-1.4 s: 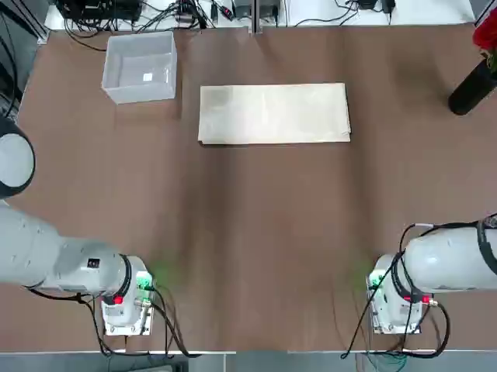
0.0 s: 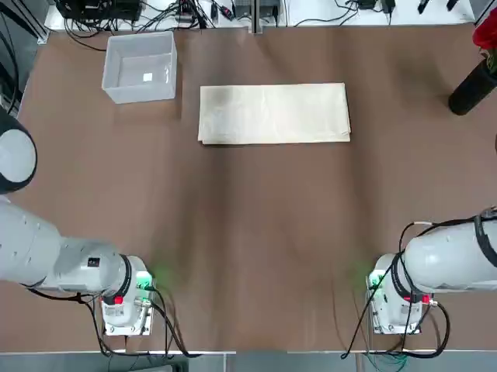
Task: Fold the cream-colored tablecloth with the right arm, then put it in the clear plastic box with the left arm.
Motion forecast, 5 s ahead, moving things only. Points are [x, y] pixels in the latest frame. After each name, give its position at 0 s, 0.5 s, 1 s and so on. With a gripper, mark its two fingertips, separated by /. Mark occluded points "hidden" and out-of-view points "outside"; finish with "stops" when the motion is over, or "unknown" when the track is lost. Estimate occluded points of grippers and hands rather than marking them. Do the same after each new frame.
right gripper: [420, 13]/[449, 10] [401, 32]/[426, 32] [382, 50]/[404, 54] [366, 68]/[384, 75] [357, 85]/[375, 93] [347, 94]/[364, 102] [338, 98]/[355, 107] [335, 104]/[352, 112] [333, 108]/[349, 116] [332, 110]/[347, 117] [333, 112]/[343, 116]

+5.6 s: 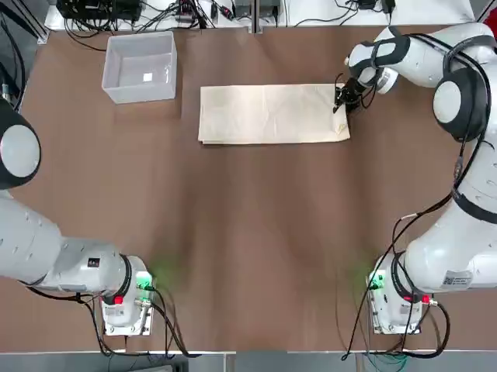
cream-colored tablecloth: [274, 114] [273, 114] [274, 112] [275, 112] [277, 111] [279, 110] [275, 111] [269, 111] [265, 111] [261, 111] [258, 112]
right gripper: [334, 113]/[337, 114] [335, 112]/[337, 112] [336, 102]/[339, 103] [337, 96]/[340, 97] [338, 90]/[341, 91] [337, 78]/[339, 79] [327, 72]/[330, 72] [319, 65]/[321, 66] [310, 63]/[312, 64] [302, 62]/[304, 63] [295, 67]/[297, 68]

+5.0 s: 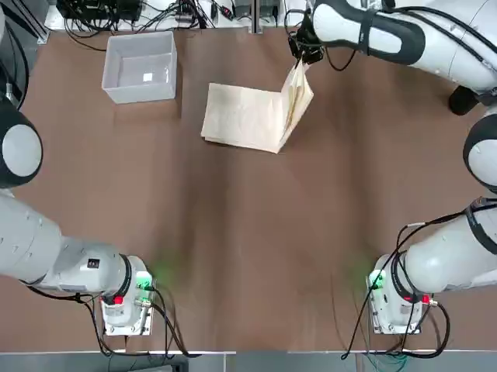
cream-colored tablecloth: [258, 112] [255, 114] [253, 115] [251, 115] [249, 115] [247, 116] stops
right gripper: [295, 67]/[297, 68] [288, 74]/[290, 75] [280, 77]/[282, 78] [272, 78]/[275, 79] [265, 77]/[268, 78] [259, 81]/[262, 81] [258, 80]/[260, 80] [256, 75]/[259, 76] [256, 80]/[259, 81] stops

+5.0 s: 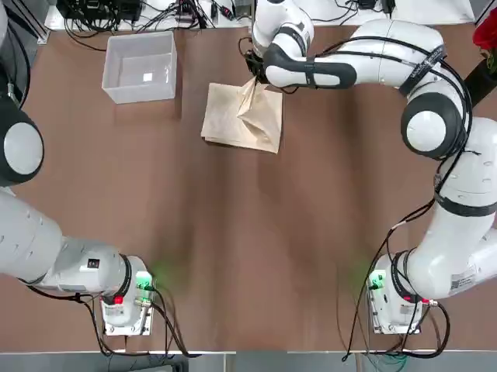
left gripper: outside outside outside outside outside outside outside outside outside [172, 55]/[151, 58] [189, 72]/[170, 76]
right gripper: [254, 82]/[256, 83] [255, 84]/[257, 84] [251, 87]/[253, 88] [248, 90]/[250, 91] [246, 87]/[248, 88] [246, 82]/[248, 83] [245, 82]/[248, 83] [242, 80]/[257, 85] [245, 75]/[262, 82] [256, 58]/[275, 71] [269, 49]/[290, 62]

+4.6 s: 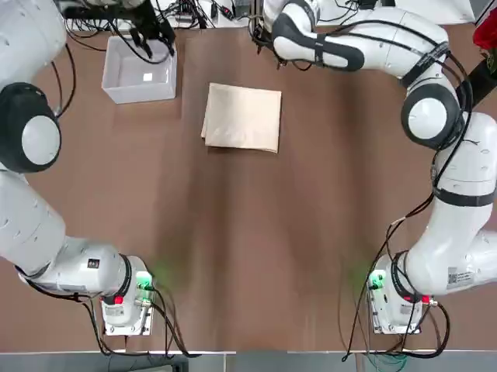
cream-colored tablecloth: [242, 118] [242, 118] [242, 118] [242, 118] [242, 118] [242, 118] [242, 117] [236, 117] [224, 119] [227, 123] [235, 127]
left gripper: [172, 55]/[151, 58] [193, 76]/[175, 81] [212, 94]/[195, 100] [217, 99]/[200, 105] [219, 103]/[203, 109] [222, 105]/[208, 110] [218, 108]/[215, 108] [212, 102]/[209, 103] [203, 95]/[200, 96] [210, 95]/[207, 95] [221, 97]/[218, 97]
right gripper: [258, 54]/[278, 69] [272, 48]/[293, 60] [285, 41]/[308, 51] [301, 35]/[324, 43] [317, 28]/[341, 34] [328, 15]/[352, 23] [327, 16]/[351, 24] [327, 14]/[352, 23] [331, 7]/[355, 17] outside outside

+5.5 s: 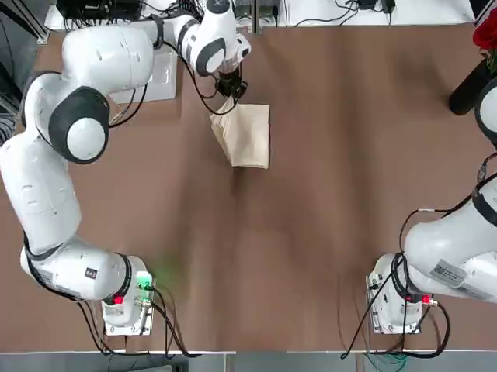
cream-colored tablecloth: [243, 133] [250, 138] [257, 133] [265, 134] [269, 134] stops
left gripper: [236, 104]/[233, 104] [248, 111]/[245, 111] [257, 107]/[254, 107] [269, 110]/[264, 110] [280, 111]/[267, 113] [272, 96]/[255, 100] [264, 81]/[243, 86] [252, 94]/[234, 101] [250, 101]/[233, 111] [252, 107]/[236, 118] [256, 113]/[240, 124]

